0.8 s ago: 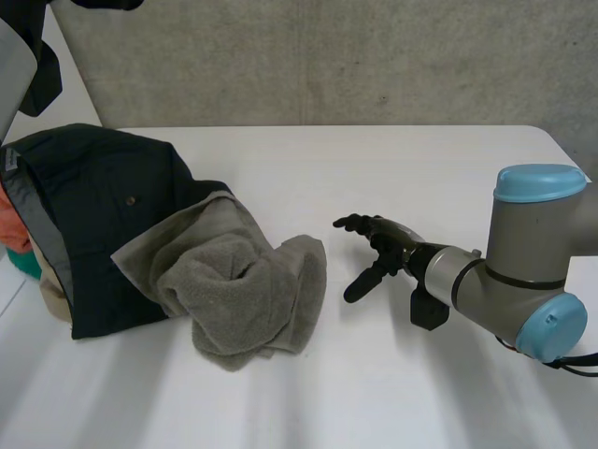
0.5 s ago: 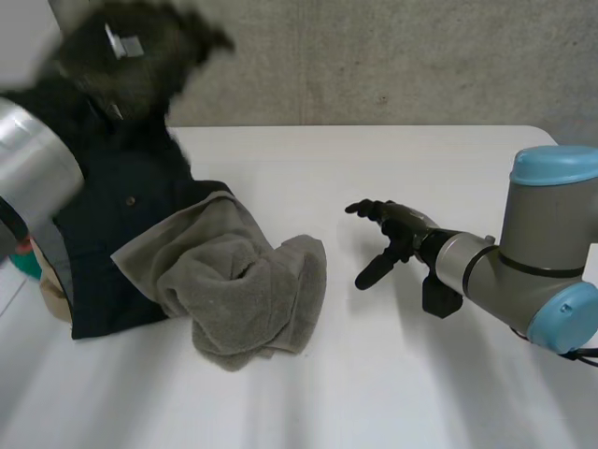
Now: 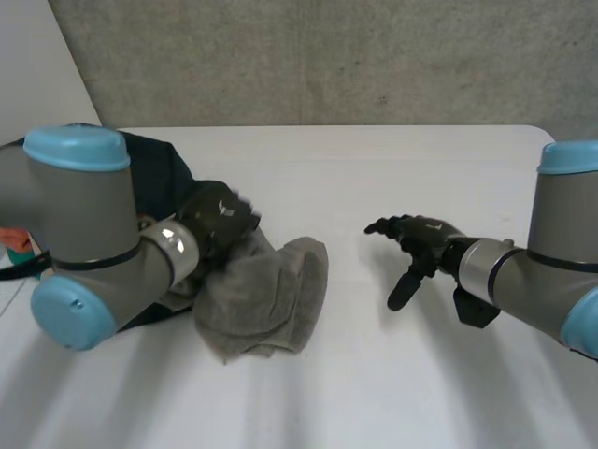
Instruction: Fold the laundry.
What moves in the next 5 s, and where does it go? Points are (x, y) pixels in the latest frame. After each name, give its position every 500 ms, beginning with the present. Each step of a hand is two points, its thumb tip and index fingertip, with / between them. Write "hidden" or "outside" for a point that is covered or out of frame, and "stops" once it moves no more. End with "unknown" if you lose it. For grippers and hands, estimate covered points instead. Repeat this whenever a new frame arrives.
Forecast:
gray towel: (238, 281) (296, 285) (354, 289) (412, 293) (412, 293) (412, 293) (412, 291) (394, 259) (371, 255) (362, 263) (364, 230)
dark navy shorts: (107, 223) (115, 222) (122, 221) (129, 221) (87, 169) (82, 167) stops
beige garment: (67, 276) (69, 276) (71, 276) (73, 276) (96, 246) (97, 245) hidden (97, 245) (97, 245) hidden hidden
orange garment: (77, 218) (78, 219) (78, 219) (79, 220) (93, 228) (93, 230) (93, 230) (93, 230) (93, 230) hidden hidden
left robot hand: (224, 275)/(257, 230) (197, 239)/(221, 202) (169, 204)/(185, 173) (141, 168)/(149, 145) (93, 119)/(85, 80) (192, 157)/(218, 78) (302, 297)/(343, 242) (323, 257)/(354, 219) (276, 218)/(300, 156) (249, 286)/(275, 214) outside
right robot hand: (392, 307)/(365, 231) (402, 303)/(372, 228) (411, 300)/(380, 224) (420, 297)/(387, 221) (416, 297)/(383, 221) (458, 274)/(424, 198) (470, 325)/(438, 265) (459, 256)/(442, 222) (463, 233)/(446, 178) (465, 283)/(439, 222) outside

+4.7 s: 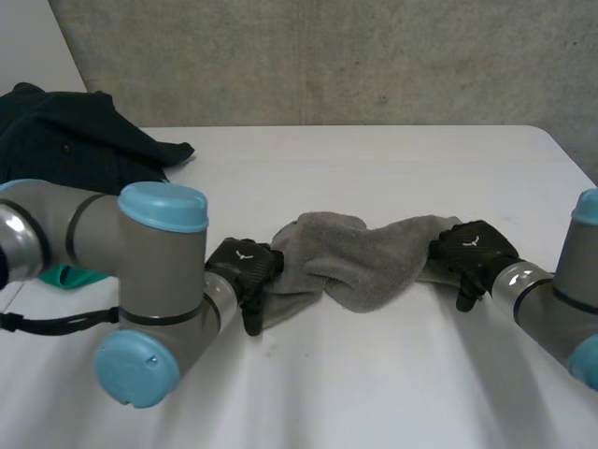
gray towel: (362, 263) (365, 209) (368, 154) (372, 100) (358, 151) (344, 202) (339, 223) (339, 221) (341, 221) (363, 295) (371, 275)
left robot hand: (253, 332)/(279, 268) outside outside outside outside (194, 280)/(217, 244) (215, 296)/(248, 246) (236, 278)/(265, 240) (253, 252)/(270, 233) (184, 361)/(223, 335) (231, 253)/(253, 234)
right robot hand: (462, 308)/(433, 257) outside outside outside outside (515, 246)/(506, 235) (511, 247)/(504, 235) (516, 246)/(508, 235) (517, 246)/(509, 235) (592, 358)/(553, 340) (536, 242)/(519, 221)

